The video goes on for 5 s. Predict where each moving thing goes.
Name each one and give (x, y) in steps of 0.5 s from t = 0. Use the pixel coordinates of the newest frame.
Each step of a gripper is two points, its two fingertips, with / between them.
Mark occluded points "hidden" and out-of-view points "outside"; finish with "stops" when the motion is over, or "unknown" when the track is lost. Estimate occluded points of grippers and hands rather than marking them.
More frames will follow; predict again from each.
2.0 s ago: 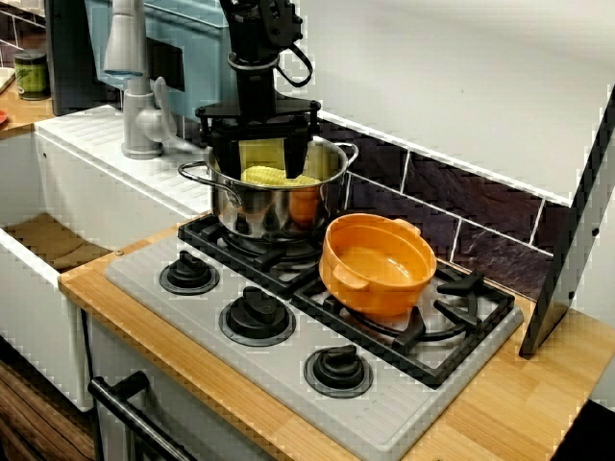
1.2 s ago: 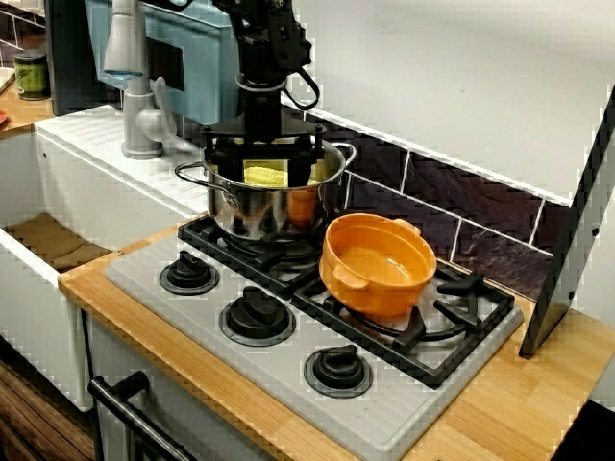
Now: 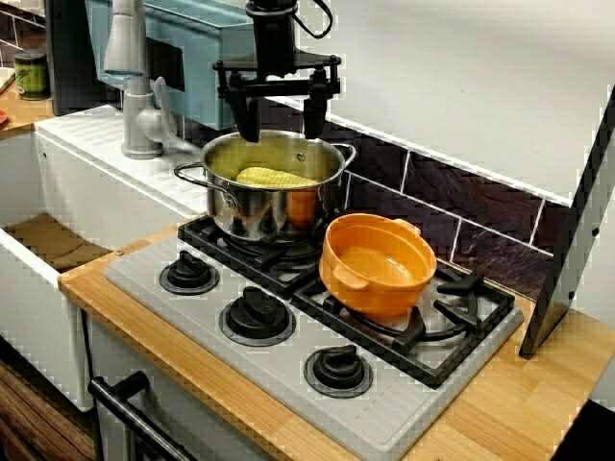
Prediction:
orange two-handled dish: (378, 264) (378, 264) (378, 264) (378, 264) (378, 264) (378, 264) (378, 264) (378, 264) (378, 264) (372, 263) (356, 258)
black robot gripper: (251, 142)/(311, 140) (273, 150)/(335, 151) (307, 175)/(370, 181) (341, 191)/(406, 206) (361, 217)/(416, 245) (373, 231)/(426, 261) (383, 252)/(436, 281) (383, 274)/(435, 305) (381, 292)/(432, 325) (394, 302)/(412, 314) (384, 291)/(398, 300)

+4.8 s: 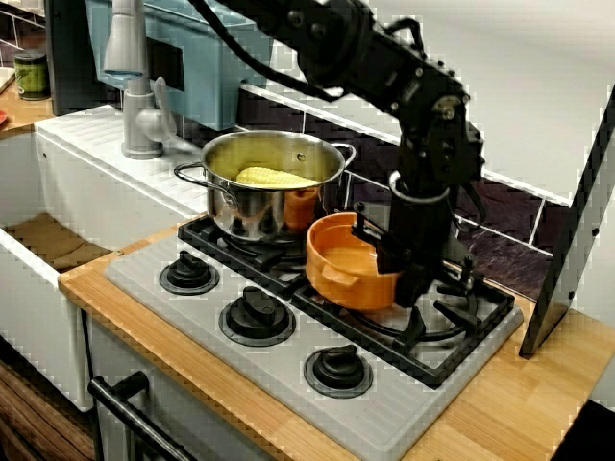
orange two-handled dish: (362, 261) (345, 254) (342, 242) (341, 232) (341, 225) (344, 203) (338, 166) (324, 148) (310, 133) (295, 121) (281, 113)
black robot gripper: (390, 297)/(405, 306) (374, 283)/(389, 291) (375, 268)/(391, 276) (378, 257)/(394, 264) (377, 249)/(394, 256) (382, 224)/(399, 230) (378, 184)/(396, 188) (364, 165)/(383, 168) (350, 149)/(368, 152) (334, 136)/(351, 139) (319, 129)/(336, 132)

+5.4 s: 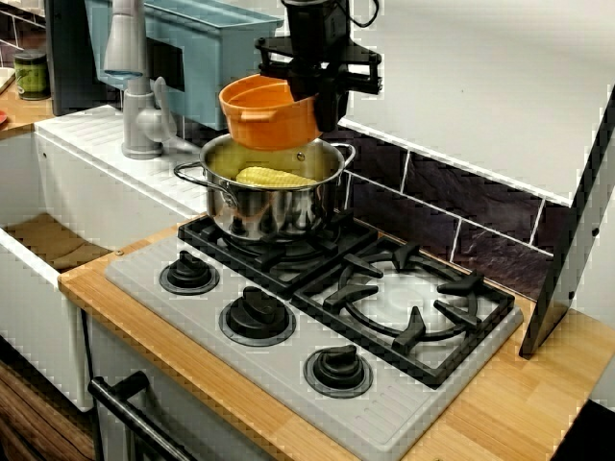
orange two-handled dish: (272, 112) (266, 121) (289, 122) (320, 161) (351, 200) (377, 235) (381, 252) (379, 259) (377, 266) stops
black robot gripper: (308, 129)/(326, 132) (301, 138)/(319, 141) (326, 137)/(344, 141) (357, 181)/(374, 185) (388, 224)/(404, 230) (413, 262)/(429, 269) (417, 280)/(433, 287) (400, 281)/(435, 294) (383, 282)/(436, 302) (373, 268)/(435, 288) (369, 243)/(432, 261)

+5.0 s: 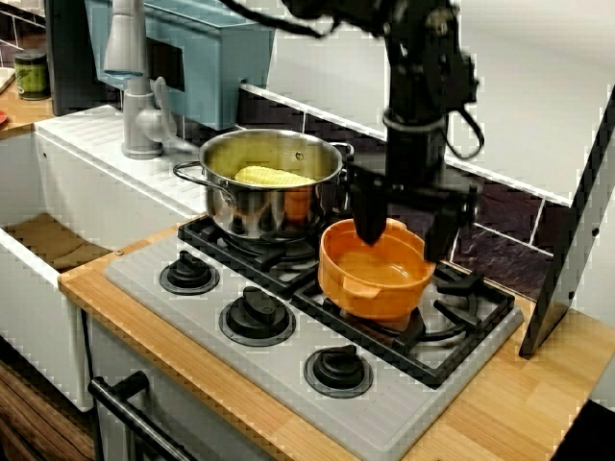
black robot gripper: (369, 243)/(432, 261) (355, 220)/(419, 235) (320, 176)/(380, 190) (286, 139)/(341, 153) (270, 134)/(319, 149) (254, 129)/(297, 145) (241, 128)/(280, 144) (238, 135)/(273, 153) (250, 156)/(284, 175) (266, 181)/(300, 200) (271, 183)/(305, 202)

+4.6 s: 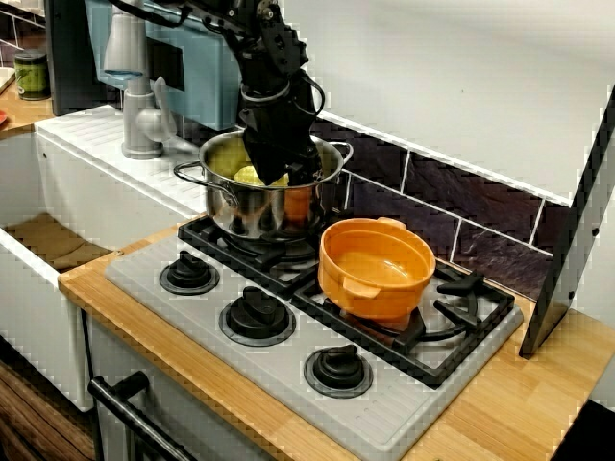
steel pot: (270, 184) (272, 182) (272, 180) (271, 179) (270, 178) (270, 178) (269, 176) (268, 172) (267, 171) (259, 172) (256, 174)
black robot gripper: (269, 185)/(303, 205) (271, 182)/(305, 202) (270, 181)/(304, 200) (264, 183)/(298, 202) (257, 183)/(291, 202) (254, 183)/(288, 202) (256, 185)/(290, 203) (258, 188)/(291, 205) (264, 191)/(286, 203) (260, 188)/(274, 195) (258, 184)/(268, 189)

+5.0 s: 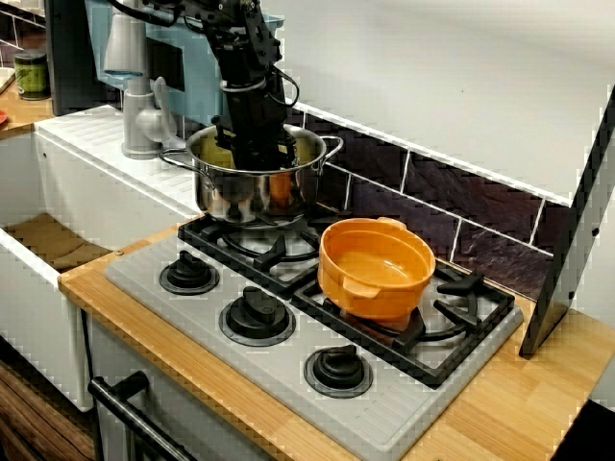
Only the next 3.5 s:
black robot gripper: (258, 184)/(268, 189) (258, 172)/(267, 176) (258, 159)/(268, 162) (261, 144)/(270, 147) (271, 134)/(281, 137) (282, 129)/(292, 132) (286, 130)/(312, 137) (285, 137)/(327, 148)

